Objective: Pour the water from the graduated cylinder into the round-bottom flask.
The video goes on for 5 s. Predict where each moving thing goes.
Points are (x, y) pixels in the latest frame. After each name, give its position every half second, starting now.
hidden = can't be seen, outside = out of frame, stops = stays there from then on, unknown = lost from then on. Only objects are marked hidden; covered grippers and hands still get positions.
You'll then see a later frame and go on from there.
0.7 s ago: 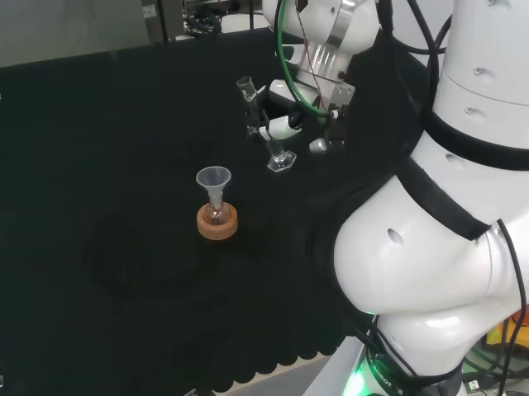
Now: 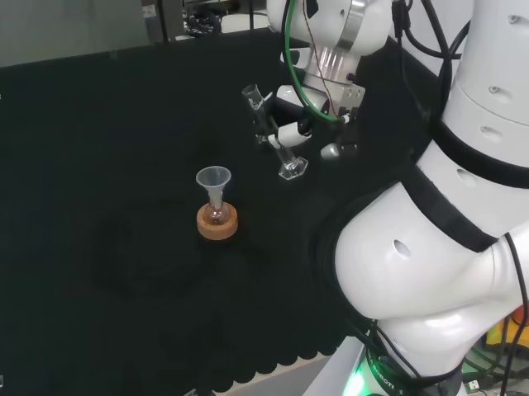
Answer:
clear glass graduated cylinder: (274, 132) (274, 148) (274, 163) (274, 179) (274, 180) (275, 181) (276, 180) (278, 179) stops
robot's hand: (259, 141) (266, 164) (260, 180) (263, 192) (268, 198) (268, 196) (268, 195) (271, 194) (271, 193) (272, 193) (276, 191)

